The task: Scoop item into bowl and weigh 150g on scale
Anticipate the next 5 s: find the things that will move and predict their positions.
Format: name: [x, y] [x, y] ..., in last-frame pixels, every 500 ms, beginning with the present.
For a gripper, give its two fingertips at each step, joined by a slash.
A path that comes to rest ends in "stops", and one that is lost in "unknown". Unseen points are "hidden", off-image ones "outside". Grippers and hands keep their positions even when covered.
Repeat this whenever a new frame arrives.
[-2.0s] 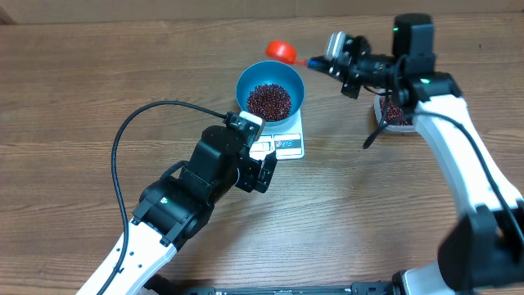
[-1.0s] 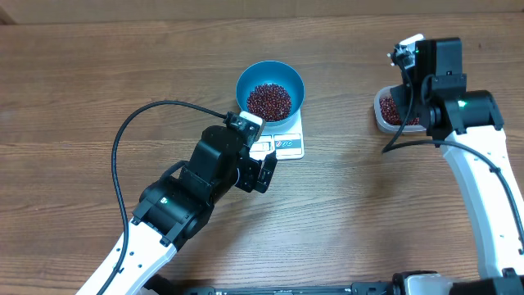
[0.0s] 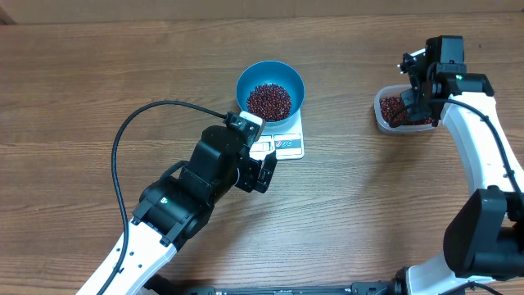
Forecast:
robot's right gripper: [422, 102]/[422, 102] [409, 113]/[409, 113] [406, 113]/[406, 113] [414, 114]/[414, 114] [412, 113]/[412, 113] [422, 114]/[422, 114] [421, 114]/[421, 114] [435, 121]/[435, 121] [433, 121]/[433, 121] [428, 120]/[428, 120] [421, 120]/[421, 120]

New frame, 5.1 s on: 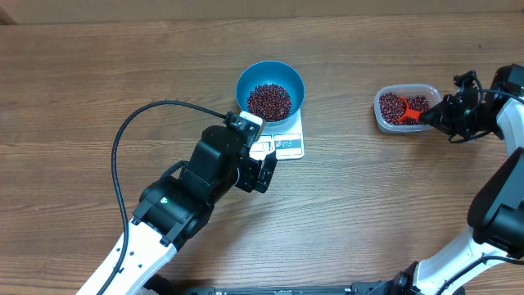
red measuring scoop: [405, 111] [403, 111] [406, 111] [406, 110] [409, 105] [410, 103] [407, 100] [391, 94] [375, 88] [348, 85] [313, 84]
robot's right gripper: [420, 119]/[420, 119] [418, 117]/[418, 117] [422, 118]/[422, 118] [422, 116]/[422, 116] [429, 112]/[429, 112] [429, 112]/[429, 112] [435, 109]/[435, 109] [436, 101]/[436, 101] [415, 96]/[415, 96] [359, 97]/[359, 97] [332, 91]/[332, 91]

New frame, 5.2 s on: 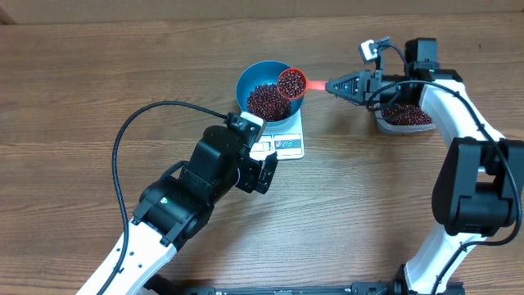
red measuring scoop: [299, 84] [285, 74] [283, 71] [283, 70] [283, 71] [283, 73] [283, 73] [284, 71] [288, 62] [315, 44] [390, 59]
robot's right gripper: [326, 87]/[326, 87] [310, 77]/[310, 77] [309, 74]/[309, 74] [309, 75]/[309, 75] [309, 76]/[309, 76] [309, 77]/[309, 77] [309, 77]/[309, 77] [309, 76]/[309, 76] [310, 76]/[310, 76] [336, 46]/[336, 46] [414, 75]/[414, 75]

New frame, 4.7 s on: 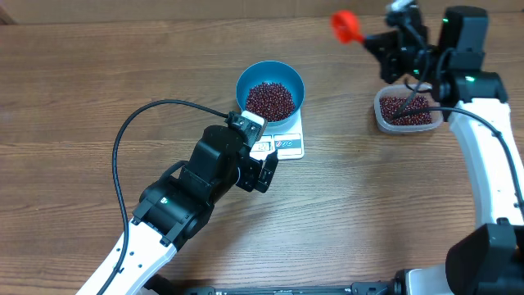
red measuring scoop: [350, 29] [418, 79] hidden [411, 117] hidden [401, 112] [408, 112] [415, 108] [408, 99] [389, 90] [346, 86]
robot's right gripper: [374, 44]/[374, 44] [421, 91]/[421, 91] [420, 105]/[420, 105] [408, 114]/[408, 114] [395, 114]/[395, 114] [406, 114]/[406, 114] [419, 114]/[419, 114] [433, 111]/[433, 111] [429, 104]/[429, 104] [414, 96]/[414, 96] [371, 93]/[371, 93]

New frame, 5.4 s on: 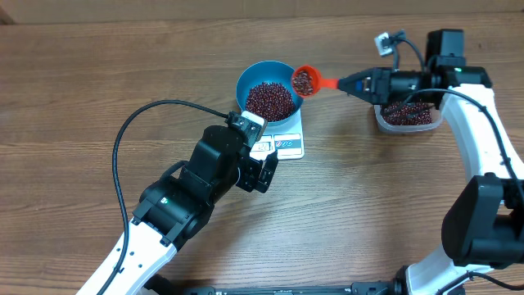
red measuring scoop: [312, 82] [304, 82] [296, 82] [290, 82] [290, 81] [290, 81] [289, 81] [289, 81] [289, 81] [289, 78] [289, 76]
robot's right gripper: [338, 85]/[338, 85] [312, 85]/[312, 85] [311, 85]/[311, 85] [311, 85]/[311, 85] [311, 85]/[311, 85] [311, 84]/[311, 84] [311, 84]/[311, 84] [311, 85]/[311, 85] [311, 85]/[311, 85] [311, 84]/[311, 84] [311, 80]/[311, 80]

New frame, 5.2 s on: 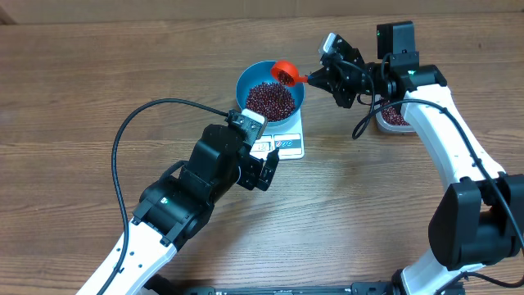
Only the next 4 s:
red measuring scoop: [289, 75] [289, 75] [289, 75] [289, 74] [290, 73] [321, 73] [396, 74] [410, 93] [408, 104]
robot's right gripper: [311, 79]/[311, 79] [311, 80]/[311, 80] [311, 80]/[311, 80] [311, 80]/[311, 80] [312, 79]/[312, 79] [331, 63]/[331, 63] [411, 78]/[411, 78] [418, 101]/[418, 101] [412, 109]/[412, 109]

